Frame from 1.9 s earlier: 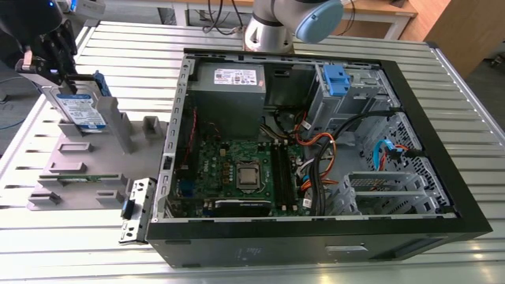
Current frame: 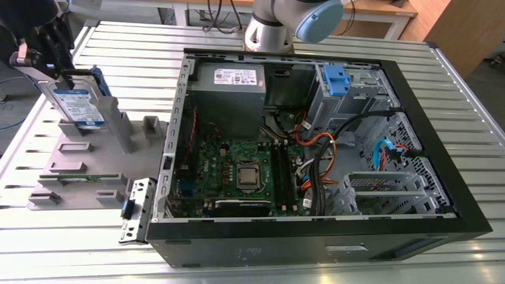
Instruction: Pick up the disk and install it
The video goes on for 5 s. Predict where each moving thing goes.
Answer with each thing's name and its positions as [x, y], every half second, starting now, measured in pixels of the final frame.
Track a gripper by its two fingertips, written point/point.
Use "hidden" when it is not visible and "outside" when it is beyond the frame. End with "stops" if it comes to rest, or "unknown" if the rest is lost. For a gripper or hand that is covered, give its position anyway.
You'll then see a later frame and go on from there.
hard disk in blue caddy: [79, 100] [76, 95] [73, 89] [69, 84] [65, 77] [64, 75] [64, 75] [64, 75] [63, 74] [61, 70] [59, 66]
gripper: [73, 78]/[68, 88] [70, 73]/[65, 83] [66, 66]/[61, 76] [62, 60]/[56, 69] [57, 52]/[51, 62] [56, 50]/[50, 60] [56, 50]/[50, 60] [56, 50]/[50, 60] [55, 49]/[49, 59] [53, 45]/[47, 55] [50, 40]/[43, 50]

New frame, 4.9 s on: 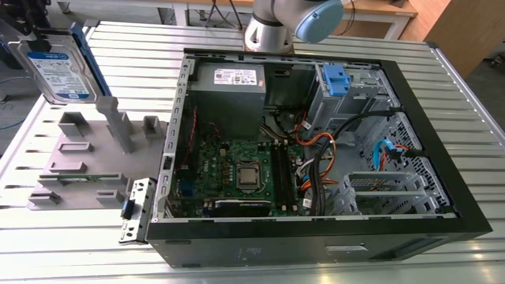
hard disk in blue caddy: [59, 67] [56, 62] [53, 56] [50, 51] [46, 44] [43, 38] [39, 32] [36, 28] [34, 24] [32, 20] [32, 18]
gripper: [50, 41]/[44, 51] [47, 35]/[40, 45] [43, 28]/[36, 38] [39, 22]/[31, 32] [34, 14]/[26, 24] [30, 6]/[21, 16] outside/[16, 9] outside/[13, 3] outside outside outside

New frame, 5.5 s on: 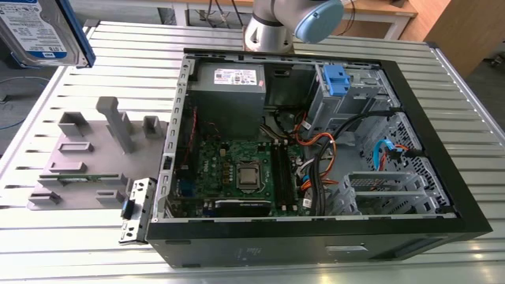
hard disk in blue caddy: [32, 18] [30, 15] [28, 12] [27, 9] [26, 7] [26, 6] stops

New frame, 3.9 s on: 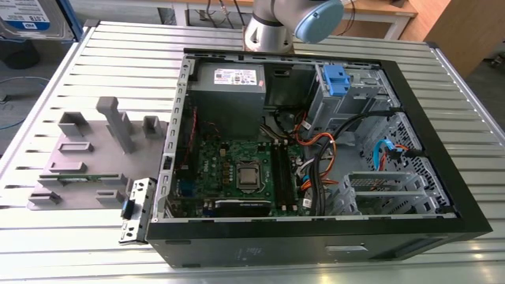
hard disk in blue caddy: [24, 4] [24, 4] [24, 3] [23, 3] [23, 2] [25, 2] [28, 2] [30, 2] [33, 2] [36, 2] [38, 2]

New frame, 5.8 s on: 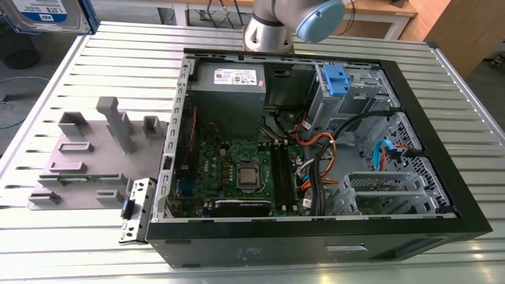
hard disk in blue caddy: [43, 2] [45, 2] [48, 2] [50, 2] [53, 2] [55, 2] [58, 2] [60, 2] [62, 2] [64, 2] [66, 2]

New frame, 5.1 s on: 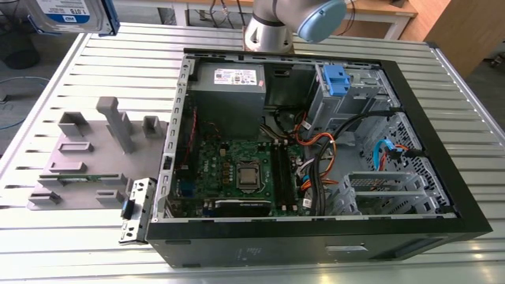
hard disk in blue caddy: [66, 2] [67, 2] [69, 2] [70, 2] [71, 2] [73, 2] [75, 2] [78, 2] [80, 2] stops

